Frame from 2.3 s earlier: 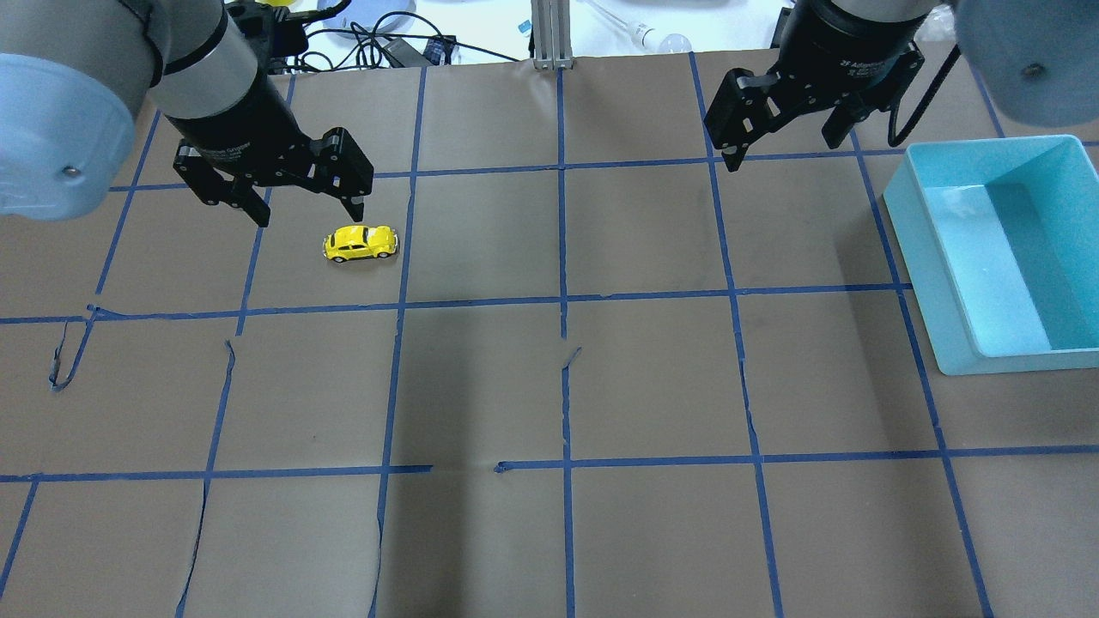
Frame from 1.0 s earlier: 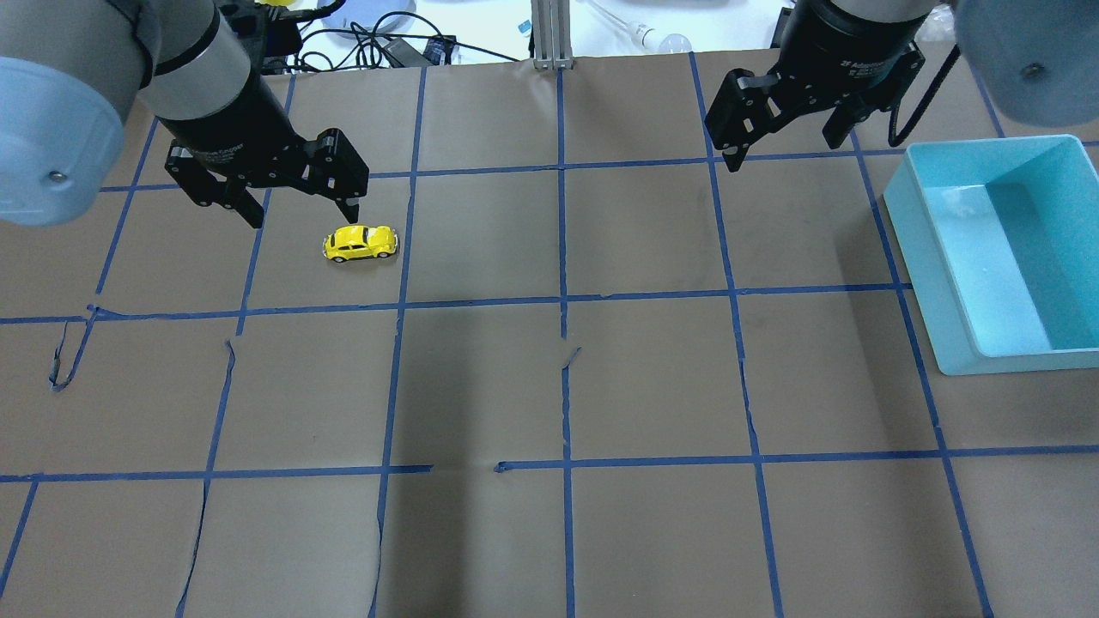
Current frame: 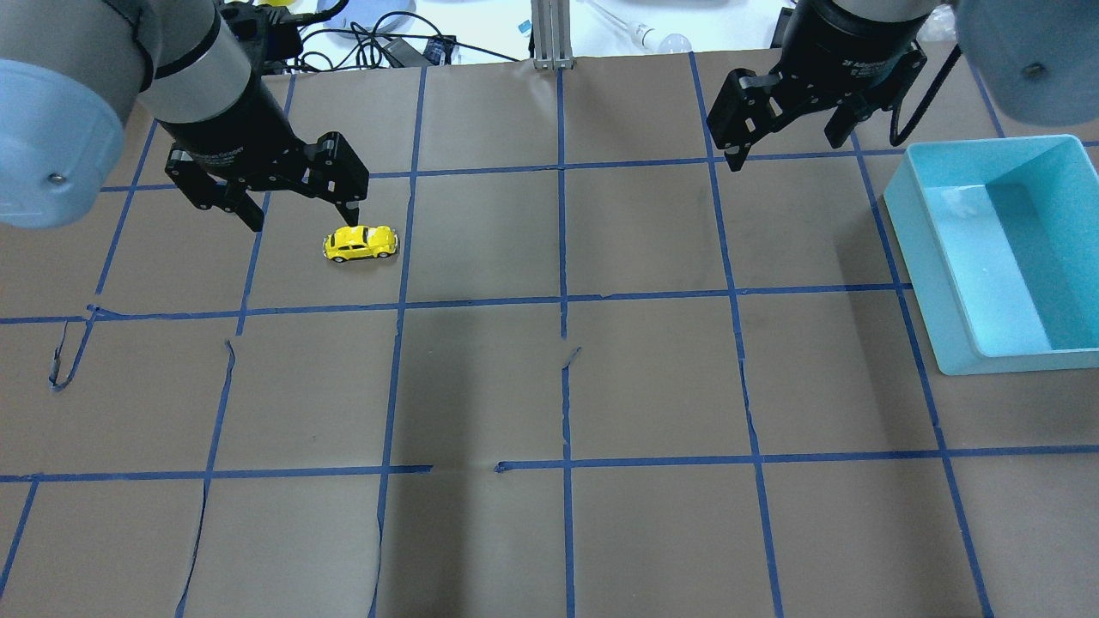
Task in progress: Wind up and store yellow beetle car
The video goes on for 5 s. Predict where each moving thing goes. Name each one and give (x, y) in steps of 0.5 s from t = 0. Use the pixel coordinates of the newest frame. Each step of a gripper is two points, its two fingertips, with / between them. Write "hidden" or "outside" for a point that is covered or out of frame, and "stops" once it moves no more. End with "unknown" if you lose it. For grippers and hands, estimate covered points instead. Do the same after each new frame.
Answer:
robot's left gripper: (265, 225)/(351, 219) (264, 225)/(350, 219) (270, 230)/(355, 223) (272, 237)/(355, 211) (278, 256)/(340, 205) (298, 260)/(332, 202) (333, 248)/(353, 194) (358, 253)/(372, 203) (350, 259)/(361, 211) (353, 264)/(359, 217) (356, 264)/(361, 224)

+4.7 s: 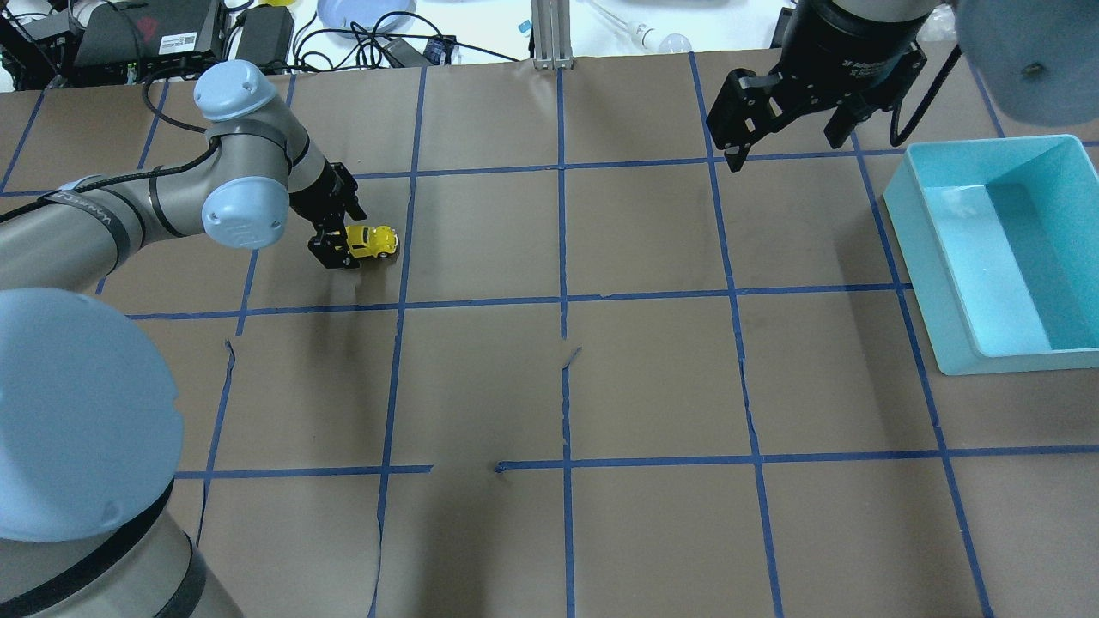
yellow beetle toy car: (361, 244) (363, 241) (370, 237) (380, 238) (390, 240) (393, 240) (381, 240) (367, 241) (350, 242) (333, 244) (325, 247)
robot's left gripper: (353, 265)/(359, 218) (359, 258)/(362, 231) (373, 243)/(376, 220) (391, 244)/(394, 221) (394, 249)/(396, 227) (392, 250)/(394, 228) (381, 250)/(384, 228) (367, 251)/(370, 229) (350, 252)/(353, 229) (331, 253)/(335, 231) (322, 258)/(327, 235)

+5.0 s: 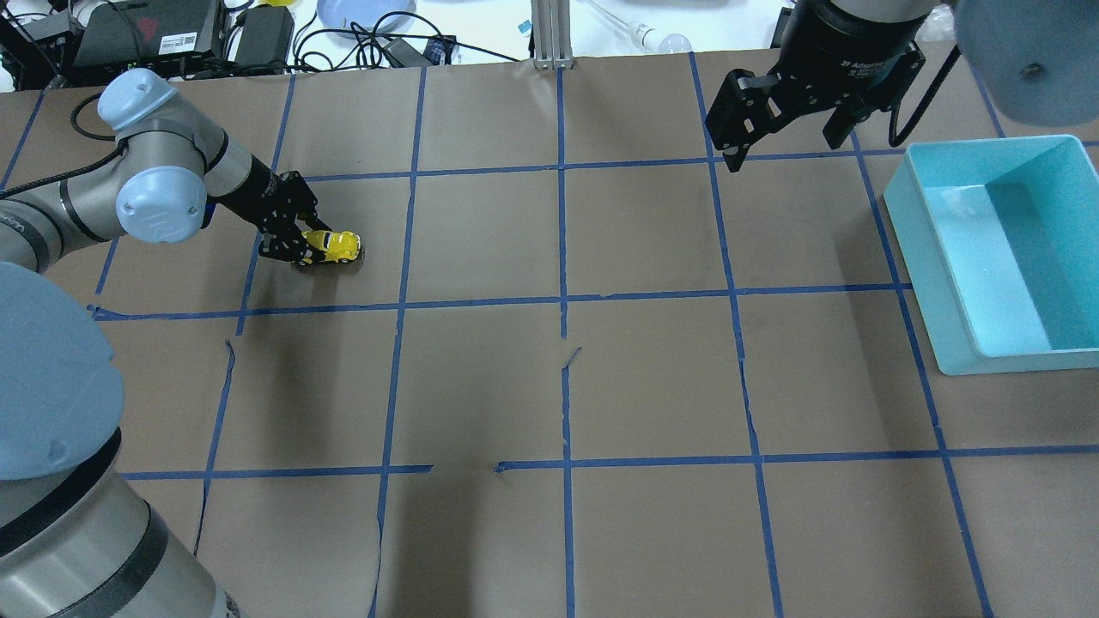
yellow beetle toy car: (326, 247) (310, 250) (297, 252) (293, 252) (344, 253) (448, 255) (728, 261) (865, 265) (855, 268) stops
robot's left gripper: (322, 258)/(327, 235) (306, 261)/(311, 238) (291, 264)/(298, 241) (288, 264)/(295, 242) (287, 264)/(294, 234) (266, 247)/(282, 198) (224, 196)/(280, 158) (211, 180)/(284, 155) (231, 187)/(307, 165) (291, 193)/(370, 170) (280, 204)/(366, 198)
robot's right gripper: (734, 162)/(826, 141) (734, 162)/(827, 141) (735, 162)/(827, 141) (735, 162)/(827, 141) (734, 162)/(826, 141) (734, 162)/(826, 141) (734, 162)/(827, 141) (734, 162)/(826, 141) (734, 162)/(826, 141) (740, 156)/(831, 132) (808, 189)/(872, 153)

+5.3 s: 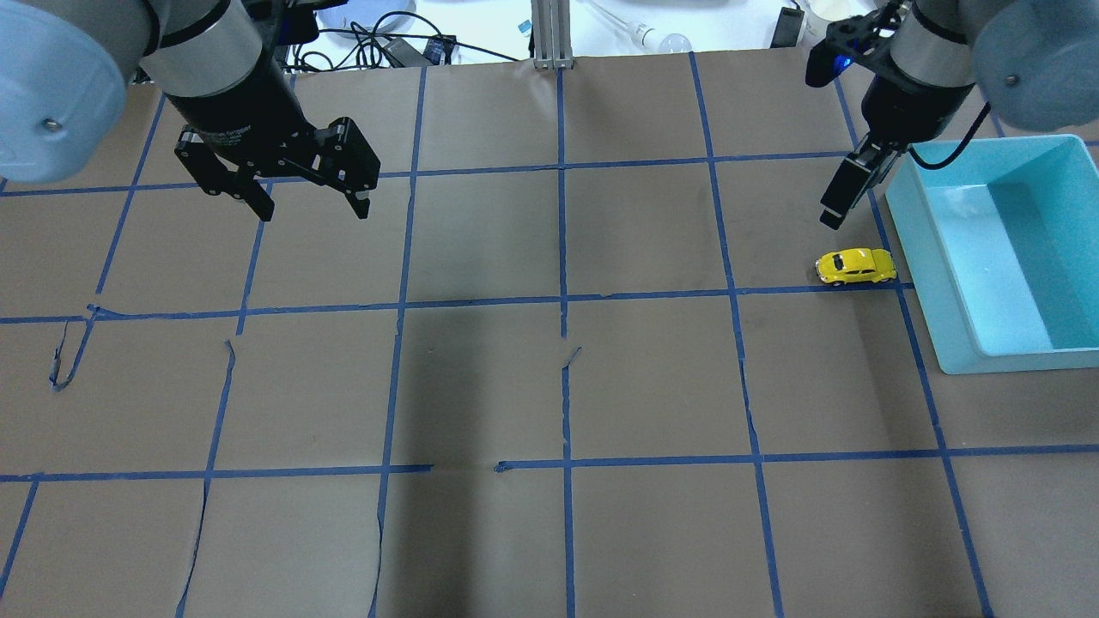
yellow beetle toy car: (855, 268) (855, 268) (855, 268) (855, 267) (854, 265) (854, 263) (887, 230) (949, 189) (985, 200) (1004, 243) (996, 262)
robot's left gripper: (274, 216)/(361, 212) (270, 227)/(357, 228) (270, 236)/(356, 238) (272, 248)/(359, 249) (266, 238)/(353, 239) (259, 239)/(347, 241) stops
robot's right gripper: (834, 224)/(871, 181) (847, 257)/(848, 207) (860, 262)/(846, 211) (870, 270)/(850, 221) (869, 282)/(851, 238) (863, 271)/(853, 247) (864, 233)/(854, 207) (946, 175)/(934, 149) (1023, 196)/(1009, 170) (1024, 248)/(1010, 223) (1013, 268)/(998, 240)

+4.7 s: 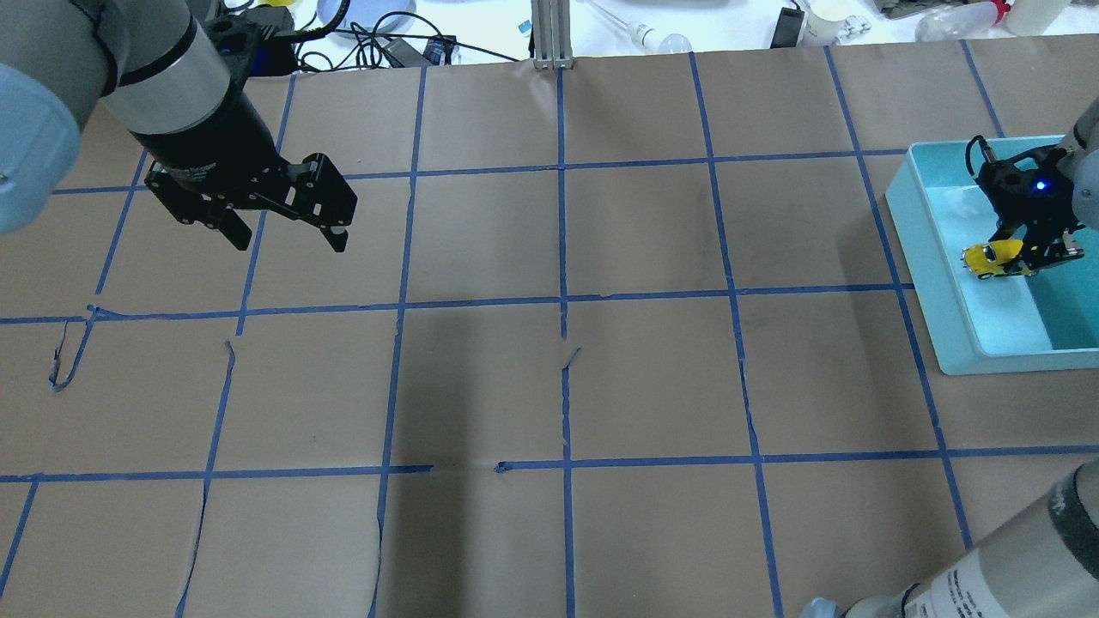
robot's left gripper: (251, 243)/(339, 244) (252, 242)/(339, 242) (239, 234)/(328, 236) (230, 227)/(319, 232) (254, 225)/(340, 228) (255, 228)/(340, 231) stops
robot's right gripper: (1017, 261)/(1004, 236) (1020, 269)/(1000, 232) (1060, 244)/(1036, 187) (1063, 203)/(1047, 137) (979, 176)/(990, 105) (875, 180)/(923, 119) (828, 163)/(912, 131) (783, 157)/(877, 140) (764, 157)/(857, 144) stops

